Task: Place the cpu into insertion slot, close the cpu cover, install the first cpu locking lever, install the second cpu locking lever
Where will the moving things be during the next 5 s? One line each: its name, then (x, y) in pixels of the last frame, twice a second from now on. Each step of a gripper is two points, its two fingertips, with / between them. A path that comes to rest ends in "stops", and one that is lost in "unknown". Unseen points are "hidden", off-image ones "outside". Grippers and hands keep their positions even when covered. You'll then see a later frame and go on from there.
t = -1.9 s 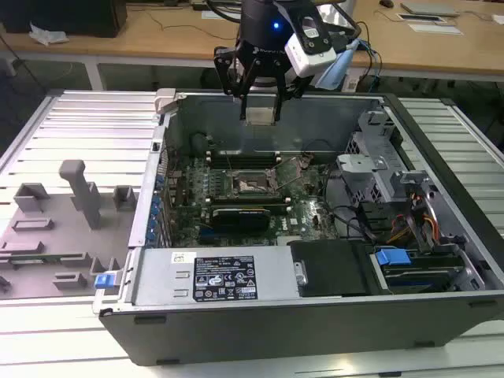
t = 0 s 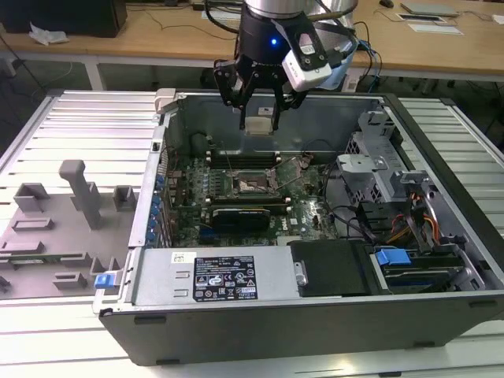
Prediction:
silver square CPU: (258, 126) (257, 130) (257, 135) (256, 139) (255, 143) (255, 145) stops
gripper: (272, 126)/(245, 124) (270, 133)/(244, 132) (269, 137)/(243, 136) (269, 140)/(243, 139) (268, 144)/(243, 143) (268, 147)/(243, 146) (269, 147)/(244, 145) (270, 148)/(245, 145) (270, 150)/(246, 144) stops

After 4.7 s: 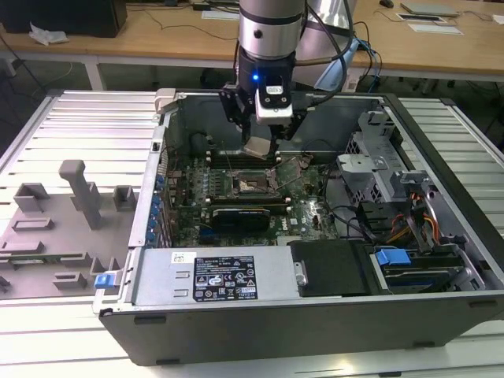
silver square CPU: (257, 147) (258, 148) (258, 148) (258, 149) (258, 150) (259, 151) (259, 152) (259, 153) (260, 154) (261, 156) (260, 159)
gripper: (271, 152)/(248, 144) (271, 153)/(249, 144) (272, 155)/(252, 144) (272, 156)/(253, 144) (271, 158)/(255, 144) (271, 159)/(257, 144) (270, 161)/(258, 145) (270, 163)/(260, 146) (269, 165)/(261, 148) (267, 167)/(262, 150) (266, 171)/(263, 154)

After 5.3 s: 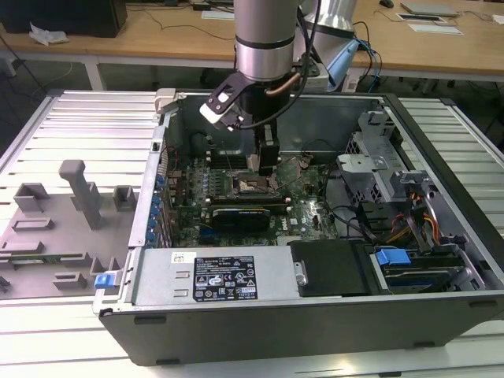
silver square CPU: (260, 162) (259, 165) (258, 169) (258, 170) (257, 171) (256, 172) (255, 174) (254, 176) (253, 177) stops
gripper: (265, 174)/(262, 157) (264, 177)/(261, 160) (263, 181)/(260, 164) (262, 182)/(260, 166) (262, 184)/(259, 167) (260, 183)/(258, 167) (259, 184)/(257, 168) (258, 186)/(256, 171) (256, 187)/(254, 171) stops

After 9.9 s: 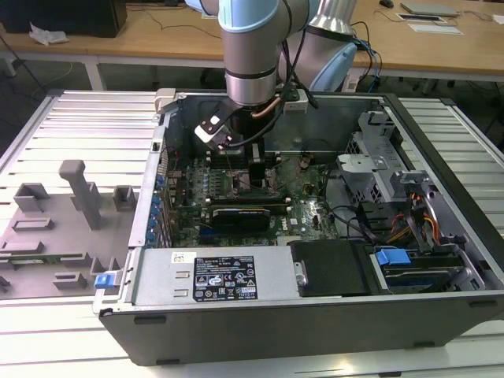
gripper: (256, 188)/(254, 171) (256, 184)/(254, 176) (255, 180)/(255, 180) (254, 180)/(254, 180) (253, 180)/(253, 179) (253, 174)/(253, 174) (254, 166)/(254, 166) (254, 161)/(254, 161) stops

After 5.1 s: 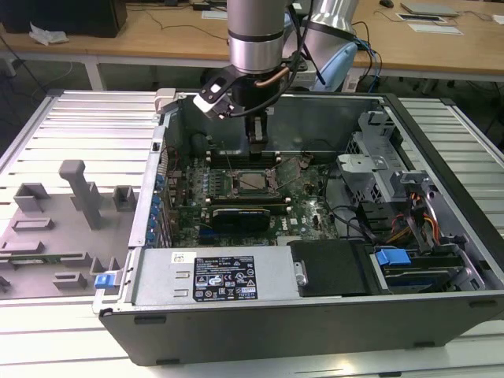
gripper: (255, 161)/(255, 160) (257, 161)/(257, 160) (261, 161)/(261, 160) (265, 161)/(265, 160) (269, 161)/(269, 160) (272, 161)/(272, 160) (278, 161)/(278, 160) (290, 161)/(290, 160) (298, 161)/(298, 160) (307, 161)/(307, 160) (310, 161)/(310, 160)

